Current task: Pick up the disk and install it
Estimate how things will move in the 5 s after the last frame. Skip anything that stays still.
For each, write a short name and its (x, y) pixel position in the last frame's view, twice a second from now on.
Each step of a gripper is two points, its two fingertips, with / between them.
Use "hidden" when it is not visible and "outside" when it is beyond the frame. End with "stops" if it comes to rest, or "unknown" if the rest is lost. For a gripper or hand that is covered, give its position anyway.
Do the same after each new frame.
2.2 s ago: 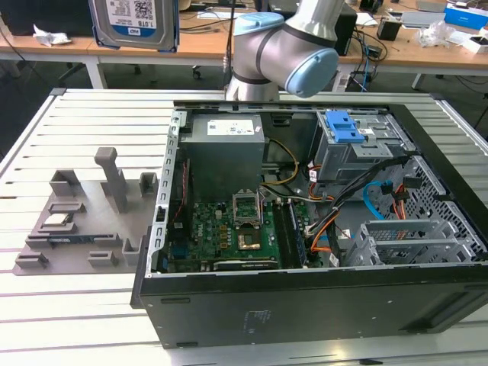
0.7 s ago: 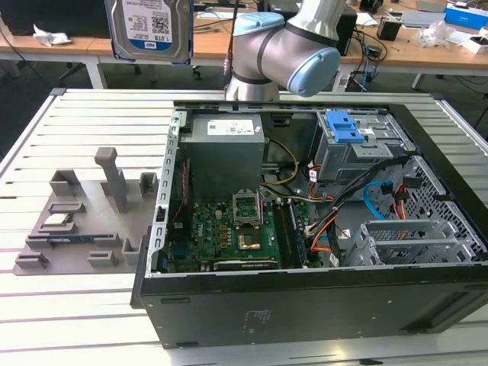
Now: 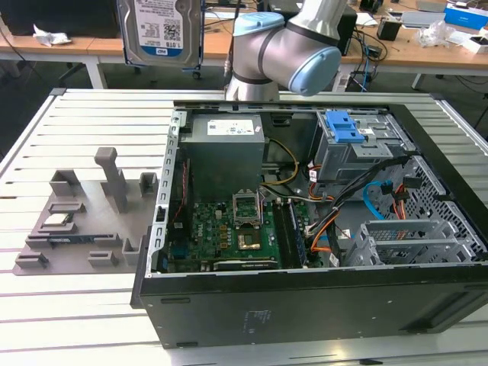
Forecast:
hard disk in blue caddy: (161, 23) (171, 27) (182, 32) (195, 38) (206, 42) (206, 45) (206, 48) (205, 51) (205, 54) (205, 57) (204, 60)
gripper: outside/(151, 7) (165, 7)/(163, 15) (176, 17)/(174, 26) (192, 25)/(191, 33) (198, 27)/(198, 36) (198, 30)/(198, 39) (199, 35)/(198, 44) (199, 39)/(198, 48) (199, 42)/(198, 52) (199, 46)/(198, 57) (199, 51)/(198, 62)

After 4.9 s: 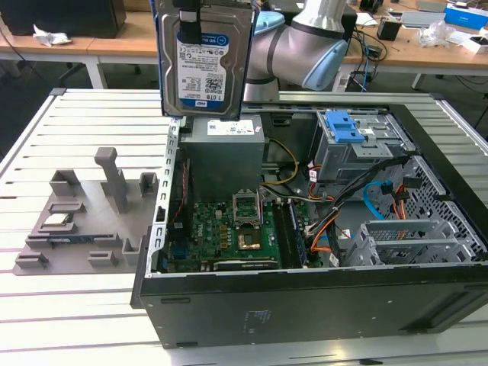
hard disk in blue caddy: (204, 60) (204, 64) (204, 68) (204, 72) (203, 77) (203, 82) (203, 88) (202, 94) (202, 101) (201, 109) (201, 117)
gripper: (199, 50)/(198, 61) (199, 55)/(199, 66) (199, 59)/(199, 71) (199, 64)/(199, 76) (199, 69)/(199, 81) (199, 74)/(199, 87) (200, 80)/(199, 94) (200, 86)/(199, 101) (200, 93)/(200, 108) (200, 100)/(200, 116) (201, 109)/(200, 126)

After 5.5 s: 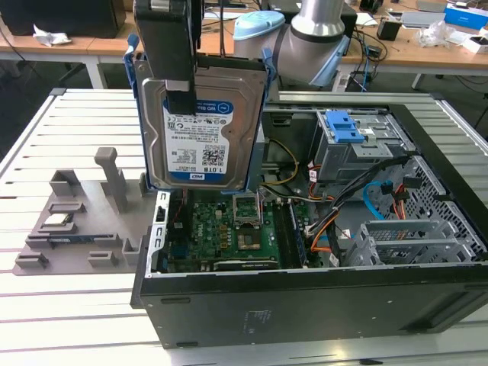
hard disk in blue caddy: (201, 124) (200, 133) (200, 141) (201, 148) (234, 147) (266, 147) (296, 146) (323, 146) (348, 146) (374, 146) (400, 146)
gripper: (201, 115)/(200, 133) (201, 124)/(200, 143) (201, 132)/(201, 152) (203, 138)/(202, 159) (238, 136)/(240, 156) (262, 135)/(265, 155) (288, 133)/(293, 153) (315, 132)/(321, 151) (337, 131)/(344, 150) (359, 129)/(368, 148) (386, 128)/(397, 147)

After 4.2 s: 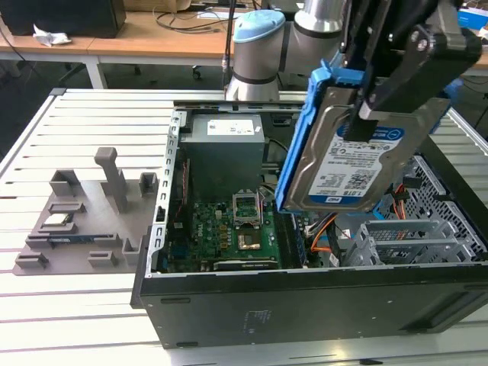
hard disk in blue caddy: (359, 146) (384, 146) (407, 146) (428, 146) (453, 146) (467, 146) (476, 147) (483, 148) stops
gripper: (345, 130)/(353, 149) (369, 129)/(379, 148) (393, 127)/(404, 146) (412, 126)/(424, 145) (437, 125)/(450, 143) (452, 124)/(467, 142) (464, 124)/(479, 142) (475, 123)/outside stops

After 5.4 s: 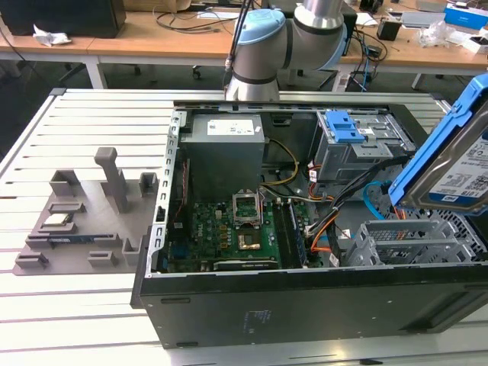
hard disk in blue caddy: (482, 147) (474, 155) (464, 165) (453, 176) (442, 188) (436, 195) (427, 203) (420, 210) (411, 222) (401, 239) (392, 253)
gripper: (474, 124)/(486, 142) (469, 134)/(482, 152) (463, 142)/(476, 160) (456, 151)/(468, 169) (446, 162)/(457, 179) (441, 168)/(451, 186) (436, 175)/(447, 192) (431, 183)/(440, 200) (427, 188)/(436, 206) stops

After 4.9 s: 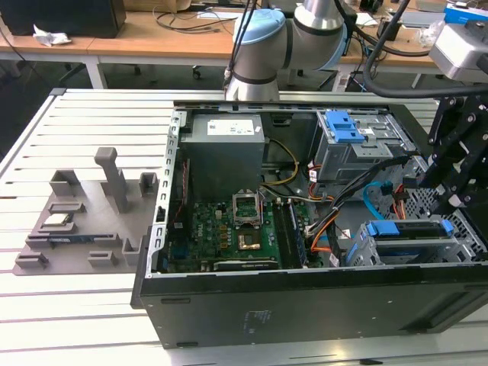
gripper: (426, 186)/(438, 208) (428, 191)/(435, 204) (431, 197)/(432, 197) (431, 197)/(432, 197) (431, 197)/(431, 197) (431, 196)/(431, 197) (429, 182)/(429, 183) (419, 165)/(419, 166) (417, 163)/(417, 164) (416, 162)/(418, 166) (413, 158)/(419, 168)

